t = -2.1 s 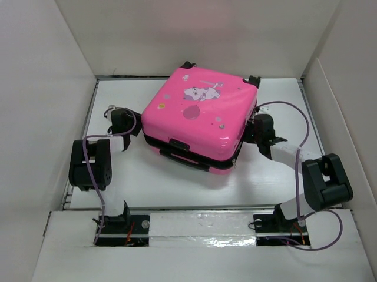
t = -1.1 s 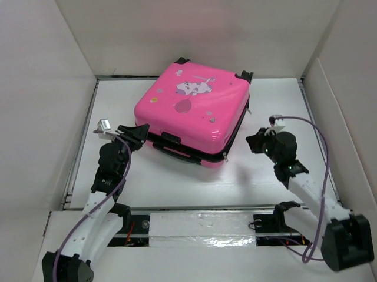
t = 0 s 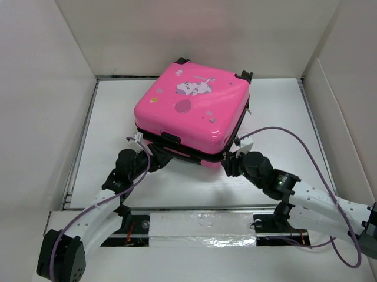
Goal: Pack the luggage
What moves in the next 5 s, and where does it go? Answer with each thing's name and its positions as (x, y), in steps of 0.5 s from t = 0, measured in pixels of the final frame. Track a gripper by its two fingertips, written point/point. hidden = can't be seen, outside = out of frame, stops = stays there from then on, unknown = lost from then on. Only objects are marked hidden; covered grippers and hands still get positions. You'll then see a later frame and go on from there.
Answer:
robot's left gripper: (164, 158)/(172, 155) (172, 159)/(179, 158) (173, 159)/(181, 158) (174, 158)/(181, 157) (176, 157)/(181, 156) (187, 159)/(188, 158) (200, 159)/(201, 159) (189, 152)/(194, 152) (178, 156)/(184, 156) (187, 154)/(191, 154) (198, 150)/(203, 150)
robot's right gripper: (222, 161)/(230, 157) (221, 157)/(225, 155) (221, 156)/(224, 154) (221, 156)/(226, 153) (221, 153)/(221, 153) (218, 158)/(218, 158) (193, 175)/(193, 175) (213, 161)/(221, 159) (218, 159)/(227, 155) (222, 155)/(222, 155) (221, 160)/(221, 160)

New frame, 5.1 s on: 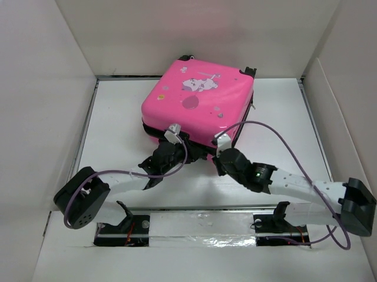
pink suitcase: (199, 109) (198, 112) (197, 115) (198, 117) (219, 120) (230, 125) (230, 125) (230, 125) (217, 121) (205, 116) (202, 117)
robot's left gripper: (199, 150)/(204, 149) (192, 148)/(202, 147) (131, 104)/(141, 96) (138, 127)/(141, 122) (166, 134)/(167, 133) (175, 158)/(176, 157) (172, 156)/(176, 154) (169, 154)/(178, 151) (167, 155)/(174, 153) (177, 157)/(183, 156) (186, 165)/(194, 165)
robot's right gripper: (212, 162)/(212, 162) (204, 160)/(204, 160) (203, 166)/(203, 166) (211, 169)/(211, 169) (200, 169)/(200, 169) (144, 188)/(144, 188) (225, 136)/(236, 133) (282, 106)/(299, 115) (264, 110)/(277, 116) (246, 93)/(260, 93) (252, 85)/(267, 85)

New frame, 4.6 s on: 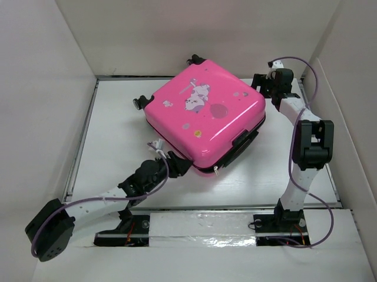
pink suitcase: (203, 115) (202, 117) (204, 114) (206, 113) (207, 113) (207, 113) (208, 113) (209, 112) (210, 118) stops
robot's left gripper: (185, 161)/(192, 161) (187, 164)/(195, 165) (194, 155)/(203, 155) (146, 90)/(155, 81) (139, 116)/(147, 101) (148, 110)/(152, 95) (149, 102)/(150, 91) (147, 89)/(148, 79) (149, 68)/(150, 66) (150, 74)/(152, 66) (188, 85)/(189, 86)
robot's right gripper: (247, 91)/(262, 91) (254, 83)/(267, 82) (228, 153)/(228, 153) (212, 186)/(221, 176) (213, 185)/(227, 174) (212, 188)/(225, 177) (209, 192)/(222, 180) (210, 191)/(224, 178) (219, 183)/(228, 177) (231, 178)/(234, 177) (234, 178)/(234, 178)

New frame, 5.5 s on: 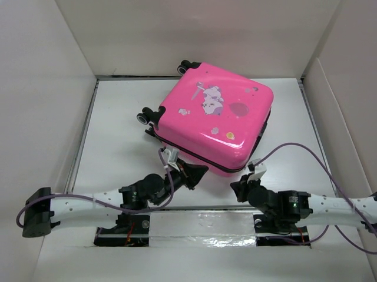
pink suitcase: (210, 118) (210, 115) (209, 115) (209, 116) (209, 116) (209, 116) (209, 116) (209, 116) (207, 115) (205, 113) (204, 113)
robot's left gripper: (207, 166)/(208, 166) (199, 164)/(201, 164) (194, 164)/(196, 165) (194, 162)/(196, 163) (196, 162)/(198, 162) (196, 163)/(198, 164) (197, 164)/(199, 164) (197, 164)/(199, 164) (198, 165)/(199, 165) (198, 165)/(200, 165) (208, 157)/(209, 158)
robot's right gripper: (231, 183)/(231, 183) (217, 170)/(217, 170) (224, 177)/(226, 177) (238, 178)/(246, 179) (246, 156)/(254, 156) (242, 156)/(248, 155) (242, 169)/(247, 169) (237, 168)/(245, 167) (238, 164)/(244, 161) (236, 160)/(236, 160) (227, 170)/(227, 170)

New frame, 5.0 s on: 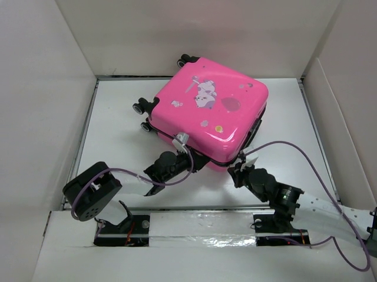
pink suitcase: (204, 113) (210, 113) (208, 113) (207, 113) (208, 113) (209, 114) (213, 117) (231, 125) (235, 127) (246, 118) (249, 116)
robot's left gripper: (208, 157)/(209, 158) (218, 159)/(219, 159) (170, 136)/(184, 132) (127, 119)/(140, 106) (138, 110)/(149, 97) (147, 105)/(152, 97) (149, 107)/(154, 99) (175, 134)/(181, 129) (179, 161)/(180, 161) (221, 169)/(224, 170) (185, 122)/(196, 121)
robot's right gripper: (227, 170)/(227, 170) (217, 167)/(217, 167) (211, 167)/(211, 167) (211, 167)/(211, 167) (213, 168)/(213, 168) (213, 169)/(213, 169) (213, 170)/(213, 170) (196, 166)/(196, 166) (182, 171)/(182, 171) (229, 168)/(229, 168) (231, 168)/(231, 168)

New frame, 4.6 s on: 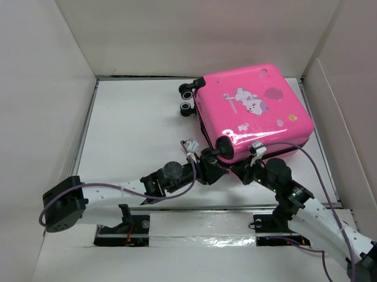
pink suitcase: (249, 116) (249, 116) (249, 116) (249, 116) (249, 116) (246, 116) (232, 115) (212, 110) (213, 111) (214, 112) (222, 109)
robot's left gripper: (220, 166)/(226, 169) (180, 101)/(190, 97) (175, 88)/(186, 82) (175, 90)/(186, 84) (189, 91)/(195, 83) (191, 88)/(193, 81) (163, 109)/(167, 101) (174, 137)/(180, 133) (208, 147)/(210, 147) (229, 161)/(236, 165) (243, 155)/(250, 155)
robot's right gripper: (231, 167)/(231, 167) (231, 168)/(231, 168) (229, 168)/(229, 168) (229, 168)/(229, 168) (229, 168)/(229, 168) (229, 168)/(229, 168) (231, 170)/(231, 170) (227, 164)/(227, 164) (223, 163)/(223, 163) (227, 165)/(227, 165) (234, 161)/(234, 161)

